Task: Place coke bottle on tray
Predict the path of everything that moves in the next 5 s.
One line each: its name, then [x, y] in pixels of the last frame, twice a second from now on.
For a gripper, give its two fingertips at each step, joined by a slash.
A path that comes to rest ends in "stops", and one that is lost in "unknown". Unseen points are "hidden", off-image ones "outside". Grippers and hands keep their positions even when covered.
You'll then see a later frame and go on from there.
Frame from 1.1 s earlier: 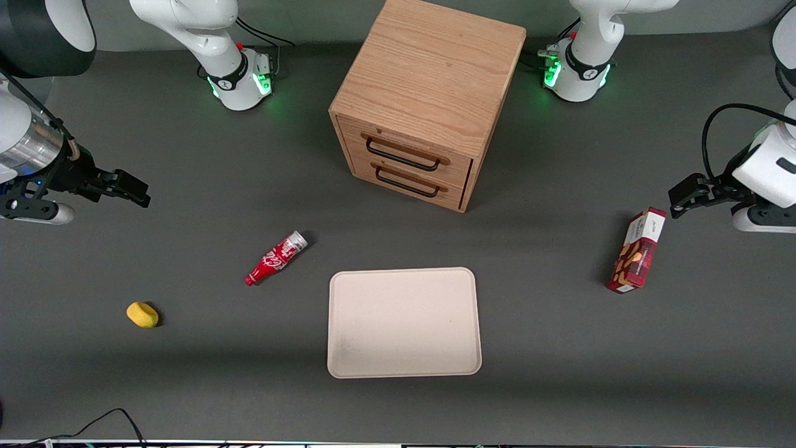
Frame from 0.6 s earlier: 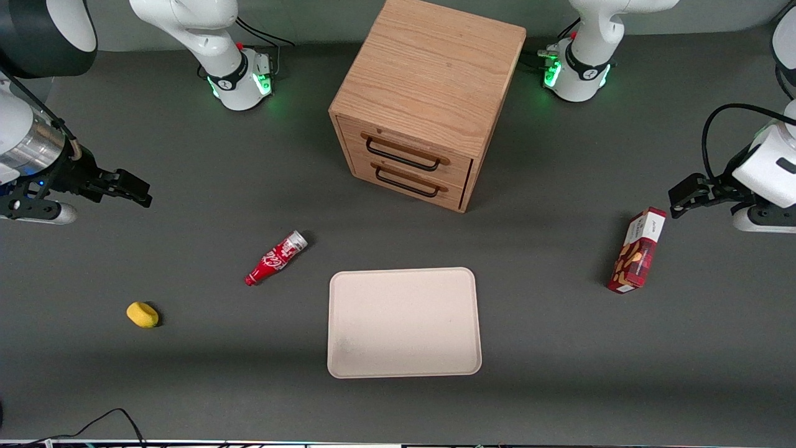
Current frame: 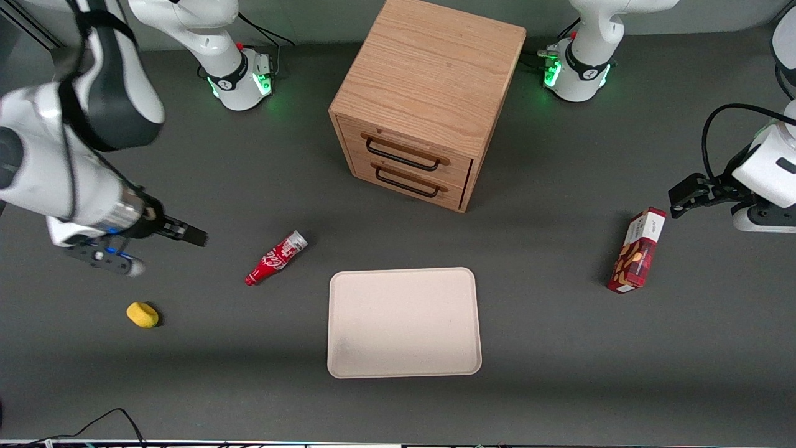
red coke bottle: [277, 258] [277, 258] [277, 258] [277, 258] [278, 265] [280, 277] [292, 289] [319, 301] [337, 301] [343, 306] [343, 313]
gripper: [168, 229]/[205, 242] [240, 234]/[264, 259] [264, 241]/[280, 268] [278, 243]/[294, 269] [283, 248]/[292, 263] [279, 258]/[291, 272] [282, 277]/[303, 284] [310, 296]/[331, 293] [328, 289]/[348, 288] [334, 296]/[352, 296] [337, 302]/[355, 302]

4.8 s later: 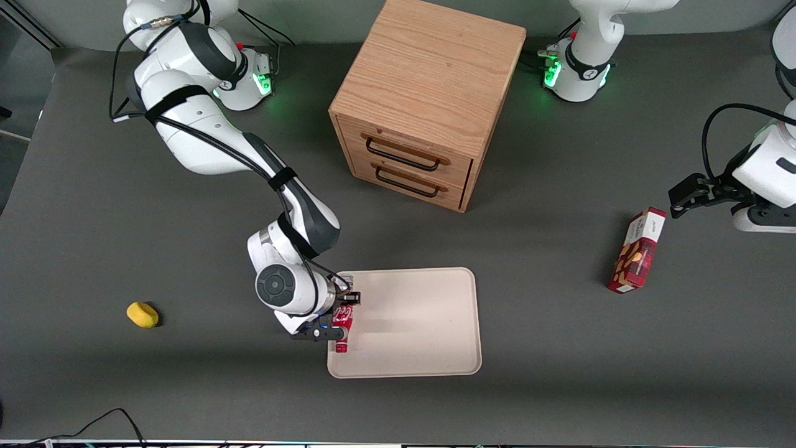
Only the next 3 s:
red coke bottle: [343, 312] [343, 315] [344, 315] [350, 315] [357, 315] [367, 314] [380, 314]
gripper: [336, 302]/[355, 301] [334, 305]/[355, 304] [328, 306]/[361, 305] [324, 309]/[358, 308] [311, 307]/[347, 306] [187, 278]/[227, 284] [126, 219]/[170, 226]

